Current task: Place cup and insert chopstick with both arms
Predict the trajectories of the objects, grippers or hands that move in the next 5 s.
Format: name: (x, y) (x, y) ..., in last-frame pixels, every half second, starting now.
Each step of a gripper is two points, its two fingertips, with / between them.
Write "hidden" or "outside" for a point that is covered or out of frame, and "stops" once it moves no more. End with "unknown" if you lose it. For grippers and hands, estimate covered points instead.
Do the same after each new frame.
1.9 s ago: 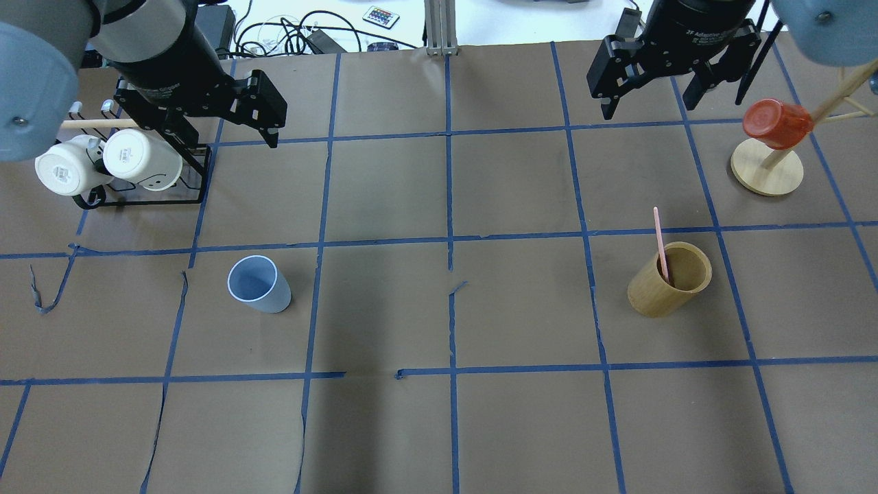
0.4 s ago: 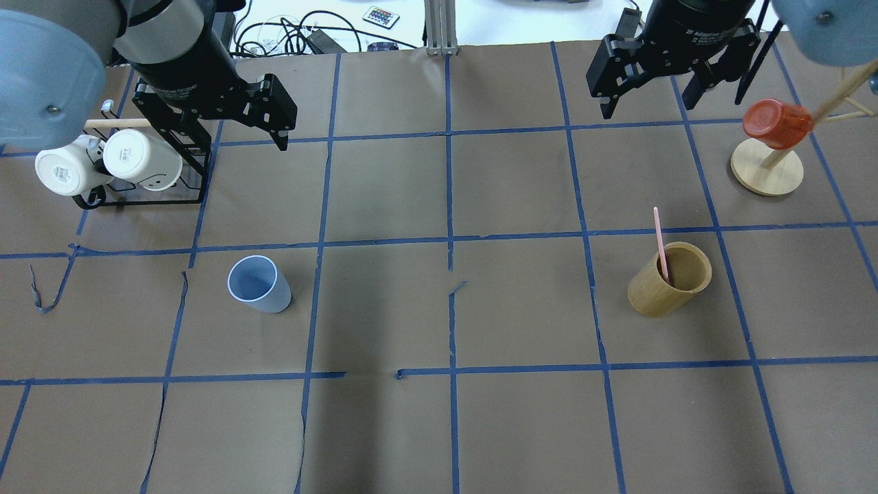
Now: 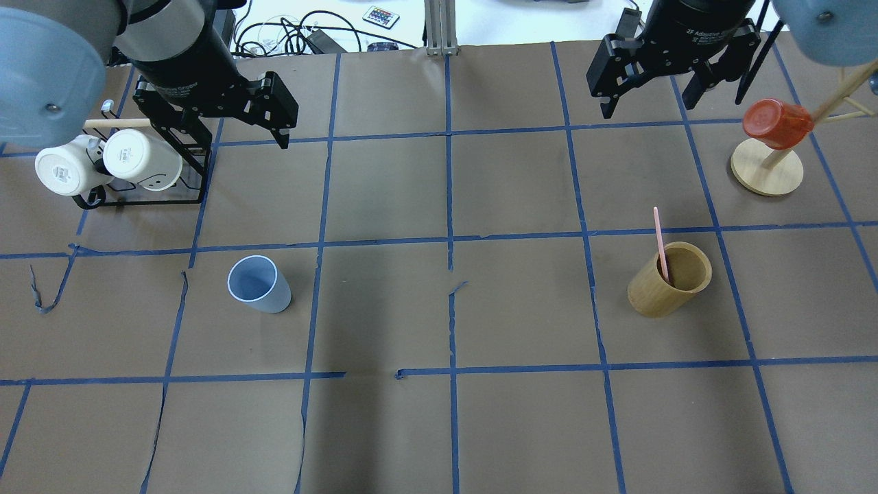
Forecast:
light blue cup: (259, 284) (259, 284) (259, 284) (259, 284) (259, 284) (262, 284) (266, 284) (297, 277) (344, 272) (379, 282) (411, 294)
robot's left gripper: (212, 145)/(283, 143) (213, 146)/(283, 144) (199, 182)/(262, 182) (206, 236)/(259, 236) (208, 265)/(258, 265) (216, 278)/(255, 278) (240, 284)/(245, 284) (258, 277)/(261, 277) (316, 275)/(319, 274) (383, 291)/(386, 290) (419, 308)/(422, 308)

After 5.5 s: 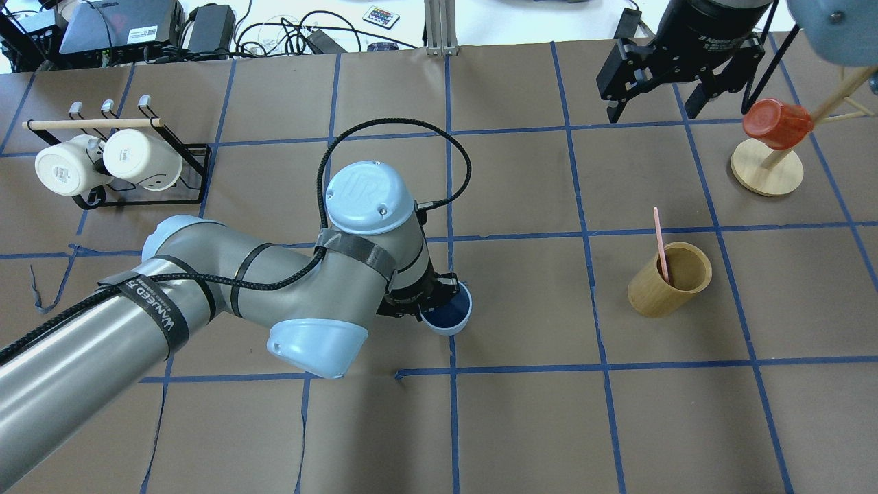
pink chopstick: (663, 254) (663, 254) (663, 254) (663, 254) (663, 254) (663, 254) (660, 255) (670, 249) (674, 233) (603, 186) (490, 192)
robot's left gripper: (421, 314)/(424, 313) (425, 320)/(429, 319) (407, 293)/(447, 281) (331, 184)/(388, 173) (248, 150)/(310, 148) (233, 154)/(296, 159) (228, 154)/(293, 160) (211, 153)/(278, 161) stops
robot's right gripper: (615, 117)/(687, 112) (640, 138)/(695, 128) (641, 177)/(680, 154) (633, 207)/(667, 185) (647, 216)/(670, 199) (651, 216)/(669, 204) (656, 212)/(661, 208) (670, 193)/(672, 192) (695, 149)/(698, 148) (618, 99)/(622, 98) (488, 123)/(491, 122)

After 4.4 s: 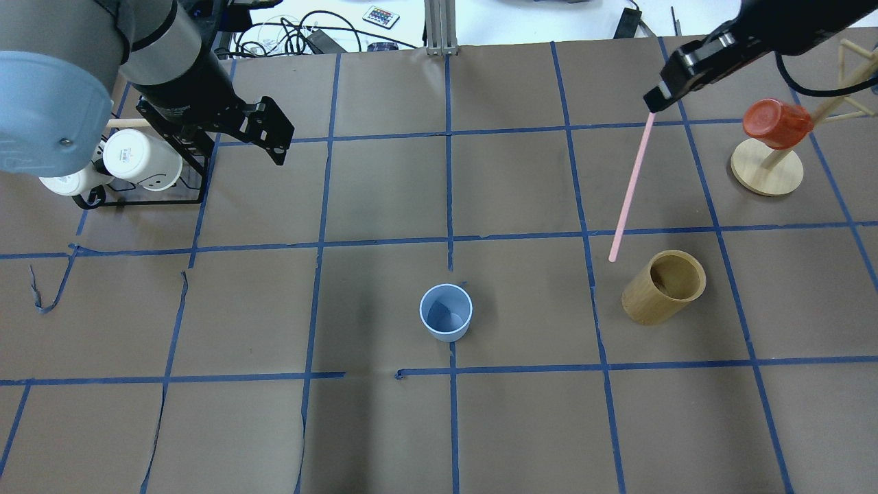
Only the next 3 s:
pink chopstick: (632, 184) (519, 190) (444, 247) (450, 263) (445, 277) stops
robot's right gripper: (652, 106)/(655, 105) (515, 106)/(518, 105) (455, 185)/(458, 185) (458, 203)/(462, 202) (455, 200)/(489, 194) (520, 171)/(588, 160) (630, 129)/(708, 124)

